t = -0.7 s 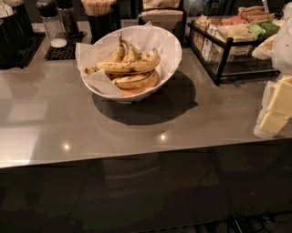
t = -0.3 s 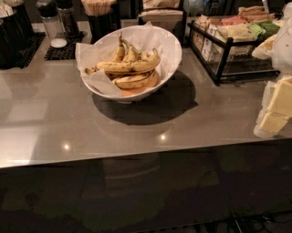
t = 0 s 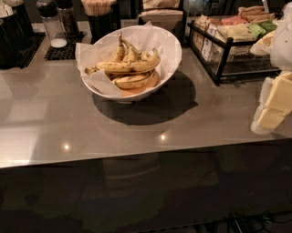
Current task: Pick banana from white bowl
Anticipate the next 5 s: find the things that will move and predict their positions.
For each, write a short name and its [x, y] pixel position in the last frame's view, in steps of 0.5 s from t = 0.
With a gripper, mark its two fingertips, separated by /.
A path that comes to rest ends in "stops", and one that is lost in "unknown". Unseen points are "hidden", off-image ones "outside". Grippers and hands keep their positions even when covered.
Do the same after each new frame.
robot gripper: [259, 131]/[251, 51] [228, 110]/[216, 38] [199, 98]/[186, 34] [170, 89]/[157, 34] [157, 83]/[144, 32] [149, 76]/[136, 28] [136, 72]/[123, 35] [129, 75]/[120, 39] [124, 74]/[118, 47] [120, 72]/[117, 55] [120, 70]/[117, 56]

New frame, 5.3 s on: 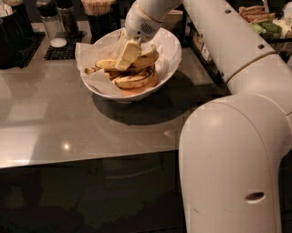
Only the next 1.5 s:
spotted yellow banana: [128, 62] [128, 57] [120, 48] [112, 40]
robot gripper: [120, 69]/[117, 56] [124, 62]/[120, 48] [120, 54]/[118, 38] [116, 49]/[116, 31]

